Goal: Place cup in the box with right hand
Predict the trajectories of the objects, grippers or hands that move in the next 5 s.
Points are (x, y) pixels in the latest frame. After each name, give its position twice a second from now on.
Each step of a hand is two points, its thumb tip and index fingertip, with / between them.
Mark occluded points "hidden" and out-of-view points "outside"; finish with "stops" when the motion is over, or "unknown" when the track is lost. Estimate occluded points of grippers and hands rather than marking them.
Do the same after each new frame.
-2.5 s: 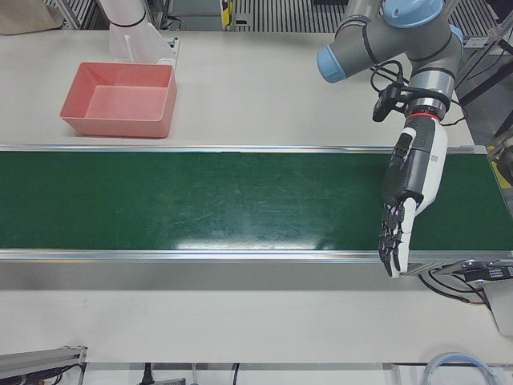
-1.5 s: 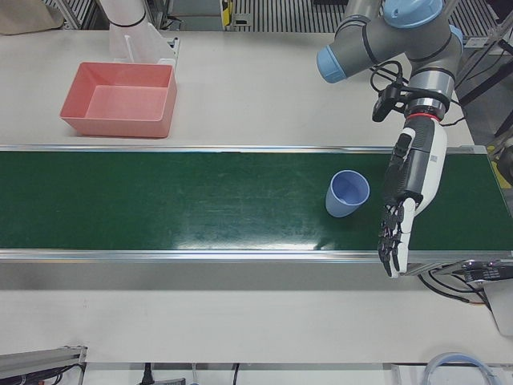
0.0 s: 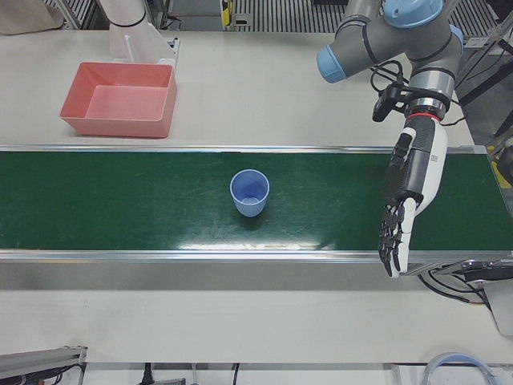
blue plastic cup: (249, 192) (216, 192) (186, 192) (153, 192) (120, 192) (87, 192) (57, 191) (27, 191) (9, 191) hidden hidden

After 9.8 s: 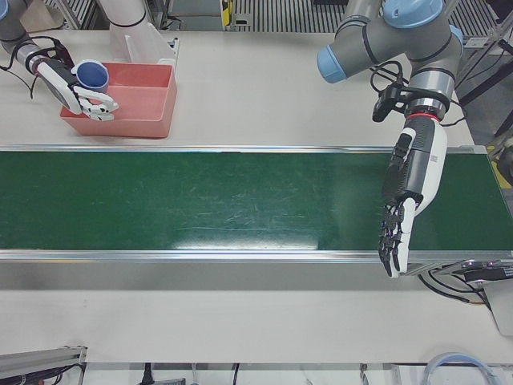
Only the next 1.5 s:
blue plastic cup: (93, 80) (107, 91) (117, 99) (116, 99)
left robot hand: (103, 66)/(112, 100) (99, 53)/(113, 98) (92, 40)/(105, 90) (79, 28)/(87, 72)

